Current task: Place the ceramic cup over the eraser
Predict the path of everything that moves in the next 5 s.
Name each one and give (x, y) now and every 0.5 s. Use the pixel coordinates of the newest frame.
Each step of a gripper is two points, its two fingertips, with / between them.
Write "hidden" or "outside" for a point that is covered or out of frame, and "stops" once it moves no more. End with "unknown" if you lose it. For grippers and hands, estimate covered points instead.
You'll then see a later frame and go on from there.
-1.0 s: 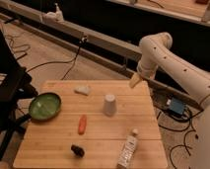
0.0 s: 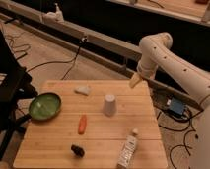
white ceramic cup: (110, 105) (110, 105) (110, 105) (110, 105) (110, 105) (110, 105) (110, 105) (110, 106) (108, 105) (114, 95) (117, 87)
robot's right gripper: (134, 89)/(152, 81) (134, 89)/(152, 81) (131, 88)/(149, 81) (116, 85)/(131, 81) (112, 92)/(126, 85) (106, 96)/(121, 88) (104, 102)/(118, 94) (102, 107)/(115, 100) (107, 103)/(112, 101) (116, 92)/(117, 91) (120, 82)/(121, 81)

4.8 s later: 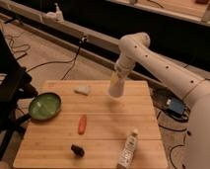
white ceramic cup: (117, 86) (118, 88) (112, 105) (113, 108) (99, 122) (84, 135) (76, 144) (76, 146) (77, 145) (76, 145) (77, 147)
robot's right gripper: (119, 84)/(120, 83) (120, 83)/(121, 82) (115, 98)/(115, 97) (115, 102)/(115, 100) (106, 105)/(106, 103) (85, 121)/(85, 119) (73, 137)/(73, 135) (74, 142)/(74, 131) (74, 144)/(74, 129) (74, 144)/(74, 129) (75, 147)/(74, 129)

